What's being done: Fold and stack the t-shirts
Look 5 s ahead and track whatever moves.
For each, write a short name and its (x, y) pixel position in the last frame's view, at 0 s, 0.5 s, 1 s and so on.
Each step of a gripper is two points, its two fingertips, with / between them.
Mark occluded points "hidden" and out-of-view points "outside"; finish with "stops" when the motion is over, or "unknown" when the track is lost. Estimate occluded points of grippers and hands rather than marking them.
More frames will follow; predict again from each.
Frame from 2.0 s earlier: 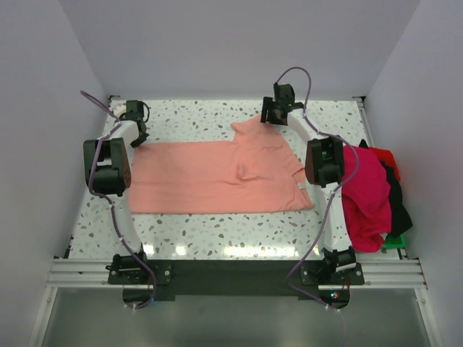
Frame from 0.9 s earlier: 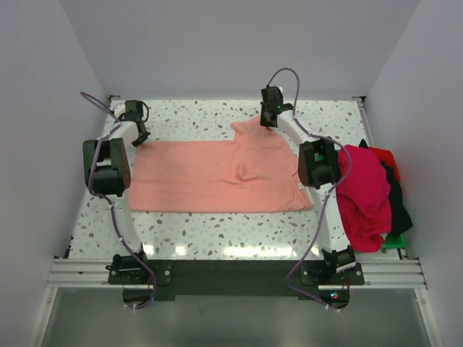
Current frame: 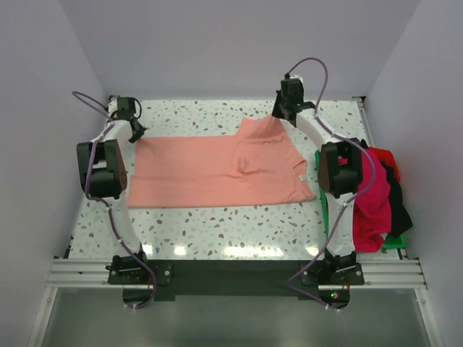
salmon pink t-shirt: (221, 168) (220, 170) (219, 174) (219, 177) (220, 180) stops
robot's left gripper: (138, 137)/(138, 137) (135, 139)/(135, 139) (130, 148)/(130, 148) (129, 148)/(129, 148) (129, 159)/(130, 159) (130, 168)/(130, 168) (123, 163)/(131, 153) (158, 157)/(164, 152) (157, 180)/(161, 176) (158, 174)/(161, 170) (163, 167)/(168, 163)
robot's right gripper: (277, 112)/(277, 112) (283, 126)/(283, 126) (287, 145)/(287, 145) (291, 153)/(291, 153) (292, 170)/(292, 170) (290, 181)/(290, 181) (284, 171)/(295, 175) (240, 161)/(250, 161) (240, 178)/(249, 177) (249, 164)/(260, 164) (247, 147)/(261, 146)

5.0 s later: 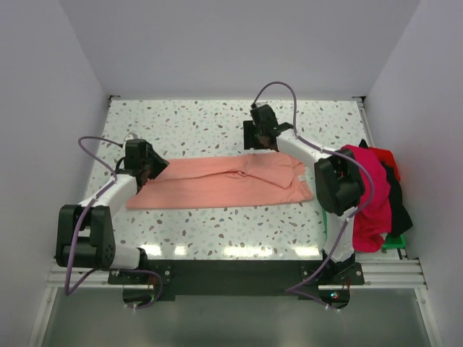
salmon pink t-shirt: (220, 181) (220, 181) (220, 181) (220, 181) (220, 181) (220, 181) (219, 182) (219, 182) (219, 177) (225, 171) (227, 171)
robot's left gripper: (163, 167)/(168, 163) (164, 167)/(169, 163) (164, 167)/(169, 163) (164, 167)/(169, 163) (165, 167)/(169, 162) (165, 167)/(170, 162) (166, 169)/(171, 164) (171, 172)/(176, 168) (168, 181)/(171, 178) (201, 194)/(204, 191) (214, 185)/(220, 182)
robot's right gripper: (247, 146)/(261, 145) (247, 156)/(253, 155) (250, 155)/(258, 154) (251, 157)/(256, 157) (258, 166)/(258, 166) (245, 185)/(246, 185) (240, 181)/(247, 182) (255, 180)/(264, 180) (263, 168)/(272, 169) (252, 126)/(263, 126) (253, 127)/(267, 125)

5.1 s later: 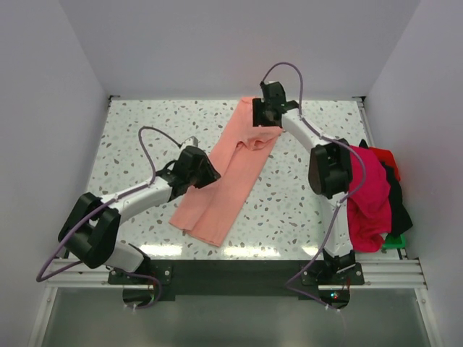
salmon pink t-shirt: (227, 171) (228, 171) (228, 174) (235, 176) (243, 177) (247, 173) (247, 173) (247, 173) (247, 173) (247, 171) (246, 167)
robot's left gripper: (213, 179)/(219, 176) (201, 181)/(208, 179) (196, 190)/(203, 188) (198, 198)/(202, 197) (214, 207)/(218, 205) (223, 203)/(230, 200) (226, 201)/(233, 199) (232, 210)/(238, 210) (232, 218)/(236, 218) (234, 219)/(238, 220) (237, 223)/(241, 223)
robot's right gripper: (255, 124)/(268, 123) (254, 147)/(265, 146) (261, 151)/(264, 151) (260, 143)/(270, 143) (247, 128)/(259, 128) (239, 124)/(256, 122) (249, 113)/(263, 115) (241, 144)/(253, 145) (248, 147)/(251, 147) (245, 143)/(248, 143) (242, 141)/(246, 141)

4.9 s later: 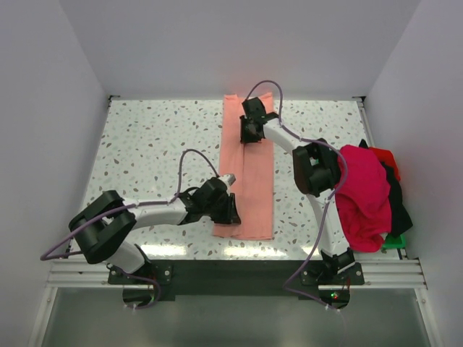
salmon pink t-shirt: (246, 167) (246, 167) (246, 167) (246, 167) (246, 167) (246, 168) (245, 170) (246, 174) (245, 158) (245, 148) (245, 147)
robot's left gripper: (236, 221)/(240, 222) (242, 229)/(245, 230) (240, 210)/(247, 211) (214, 215)/(222, 214) (211, 229)/(218, 228) (215, 232)/(221, 232) (216, 238)/(216, 238) (217, 242)/(217, 242) (225, 194)/(225, 194) (228, 153)/(228, 153) (213, 150)/(224, 145)
robot's right gripper: (242, 141)/(246, 141) (241, 141)/(245, 141) (237, 131)/(253, 132) (267, 191)/(277, 193) (265, 221)/(275, 223) (267, 232)/(276, 233) (272, 239)/(272, 239) (277, 241)/(277, 241) (264, 185)/(264, 185) (265, 150)/(266, 150) (268, 145)/(277, 149)

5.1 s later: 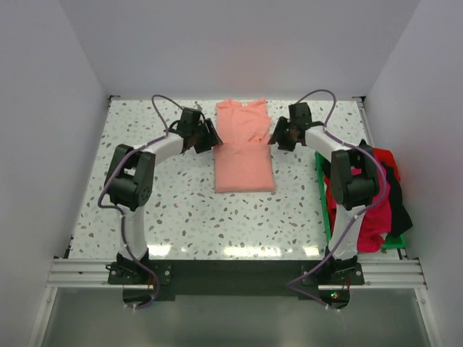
salmon pink t-shirt: (245, 147) (245, 147) (244, 154) (242, 166) (238, 181) stops
robot's left gripper: (212, 148)/(222, 143) (235, 146)/(237, 146) (240, 157)/(242, 156) (233, 185)/(236, 184) (232, 187)/(237, 186) (236, 217)/(240, 217) (228, 230)/(232, 229) (217, 222)/(223, 222) (210, 234)/(217, 233) (213, 237)/(220, 236) (214, 238)/(219, 236)
robot's right gripper: (269, 143)/(278, 147) (248, 156)/(257, 158) (256, 184)/(264, 185) (259, 210)/(267, 211) (267, 217)/(276, 217) (265, 221)/(273, 221) (273, 231)/(277, 231) (271, 229)/(278, 230) (267, 226)/(273, 226) (270, 228)/(279, 228) (271, 226)/(282, 227)

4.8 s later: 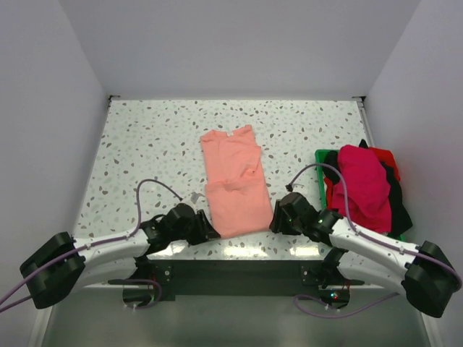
salmon pink t-shirt: (237, 182) (237, 182) (236, 185) (239, 186) (238, 174) (240, 153) stops
robot's left gripper: (213, 238)/(219, 236) (216, 238)/(219, 237) (213, 239)/(213, 239) (214, 232)/(214, 232) (216, 190)/(216, 190) (218, 130)/(218, 130) (197, 132)/(205, 126) (215, 136)/(221, 133) (212, 133)/(218, 130) (209, 124)/(215, 122) (209, 127)/(212, 126)
robot's right gripper: (270, 226)/(282, 227) (268, 225)/(276, 225) (270, 228)/(270, 228) (273, 231)/(273, 231) (264, 190)/(264, 190) (262, 122)/(262, 122) (265, 124)/(280, 129) (249, 133)/(263, 134) (250, 125)/(261, 126) (250, 124)/(259, 125) (256, 123)/(258, 123)

